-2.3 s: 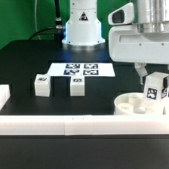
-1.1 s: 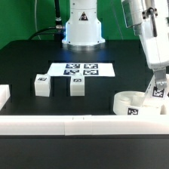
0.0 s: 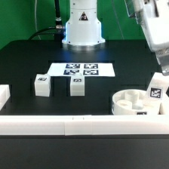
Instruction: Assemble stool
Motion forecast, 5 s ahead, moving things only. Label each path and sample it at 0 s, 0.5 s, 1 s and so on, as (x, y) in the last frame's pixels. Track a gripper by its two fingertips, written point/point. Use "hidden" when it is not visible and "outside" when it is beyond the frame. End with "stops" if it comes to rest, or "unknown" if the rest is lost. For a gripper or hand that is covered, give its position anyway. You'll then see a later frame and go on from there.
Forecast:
round white stool seat: (136, 105) (136, 105) (135, 107) (133, 108) (133, 108) (133, 108) (132, 108) (136, 107) (138, 106) (137, 108) (136, 108)
white tagged stool leg: (157, 91) (157, 92) (155, 94) (152, 96) (151, 96) (151, 96) (151, 96) (151, 97) (147, 98) (138, 97) (135, 97)
gripper: (166, 74)/(167, 77) (163, 74)/outside (160, 73)/outside (156, 76)/outside (149, 76)/outside (143, 81)/outside (136, 90)/(167, 83) (140, 90)/(159, 86) (137, 90)/(155, 88) (129, 88)/(148, 88) (123, 77)/(158, 75)

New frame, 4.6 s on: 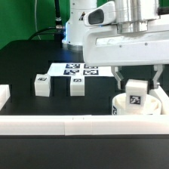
gripper: (129, 88)/(148, 88) (122, 71)/(156, 69) (115, 65)/(149, 63) (91, 68)/(123, 66) (85, 70)/(117, 68) (63, 78)/(92, 77) (64, 80)/(92, 78) (69, 78)/(97, 76) (64, 78)/(91, 77) (61, 83)/(88, 82) (63, 82)/(89, 81)

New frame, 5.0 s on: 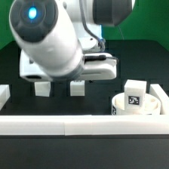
white tagged stool leg: (77, 85) (78, 85) (82, 81) (96, 70) (102, 70) (110, 66) (124, 61) (142, 60) (161, 63) (162, 64) (161, 70)
gripper: (63, 82)/(89, 81) (64, 89)/(90, 87) (72, 90)/(85, 89) (91, 72)/(106, 72) (92, 74)/(107, 74) (104, 64)/(120, 64) (113, 60)/(130, 59) (122, 58)/(140, 57) (151, 53)/outside (153, 53)/outside (152, 58)/outside

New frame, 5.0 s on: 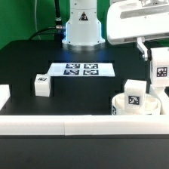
white tagged stool leg: (161, 70) (153, 74) (154, 77) (155, 79) (156, 81) (154, 82) stops
gripper: (152, 58)/outside (146, 63)/(162, 62) (146, 66)/(163, 66) (147, 69)/(164, 69) (148, 70)/(165, 70) (140, 71)/outside (131, 61)/(165, 58) (128, 63)/(162, 61) (130, 64)/(163, 61) (131, 63)/(163, 62) (137, 62)/(163, 65)

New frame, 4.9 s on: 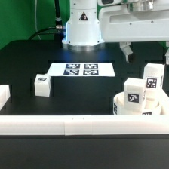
round white stool seat: (137, 107) (137, 107) (137, 107) (137, 107) (137, 107) (137, 106) (136, 104) stops
white tagged stool leg: (135, 95) (135, 95) (135, 95) (135, 95) (135, 95) (132, 93) (129, 89) (128, 89) (127, 90) stops
white tagged stool leg: (153, 82) (153, 82) (153, 82) (153, 82) (153, 82) (156, 83) (157, 84) (157, 84) stops
gripper: (137, 61)/(164, 63) (138, 63)/(164, 66) (138, 67)/(167, 69) (140, 73)/(167, 75) (145, 73)/(161, 75) (149, 73)/(162, 76) (155, 73)/(161, 77) (158, 73)/(156, 77) (162, 74)/(155, 77) (166, 70)/(154, 75) (160, 66)/(159, 69)

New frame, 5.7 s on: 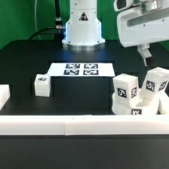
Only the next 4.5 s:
gripper: (154, 65)/outside (150, 66)/outside (142, 68)/outside (144, 73)/(165, 66) (147, 75)/(167, 68) (143, 78)/(165, 71) (147, 77)/(159, 73) (147, 76)/(162, 75) (149, 74)/(165, 77) (150, 73)/(164, 78)

